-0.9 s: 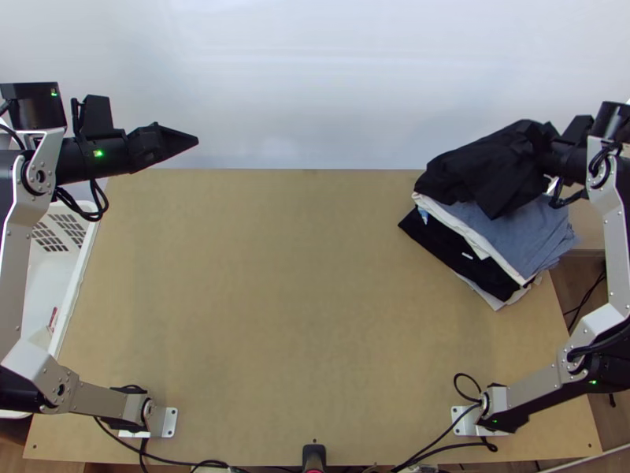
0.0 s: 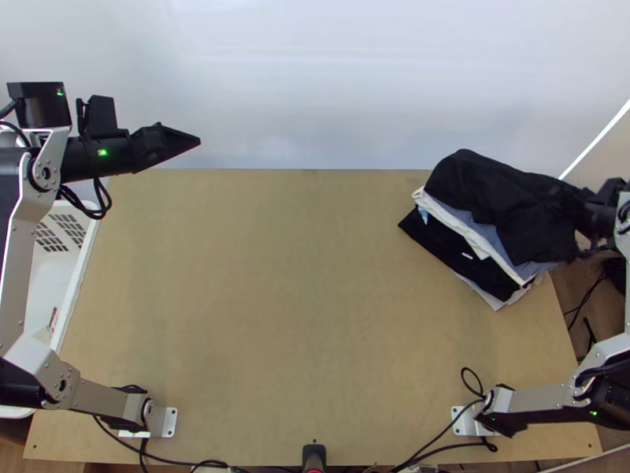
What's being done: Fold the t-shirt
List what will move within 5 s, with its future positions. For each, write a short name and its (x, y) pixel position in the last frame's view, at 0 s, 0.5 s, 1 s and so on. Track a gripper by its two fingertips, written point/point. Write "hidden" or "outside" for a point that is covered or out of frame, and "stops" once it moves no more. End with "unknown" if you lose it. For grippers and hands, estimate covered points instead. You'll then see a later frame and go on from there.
robot's left gripper: (184, 153)/(207, 144) (184, 151)/(207, 142) (186, 149)/(208, 139) (181, 147)/(203, 137) (182, 146)/(204, 136) (172, 142)/(195, 131) (155, 139)/(181, 127) (103, 129)/(138, 118) outside/(30, 134) outside/(51, 218) (68, 264)/(116, 260)
robot's right gripper: (546, 201)/(564, 215) (590, 205)/outside (593, 169)/outside (533, 183)/(571, 197) (504, 204)/(541, 214) (502, 139)/(546, 145) (457, 152)/(492, 156) (483, 128)/(523, 134) (588, 114)/outside (550, 257)/(618, 254) (478, 273)/(526, 266)

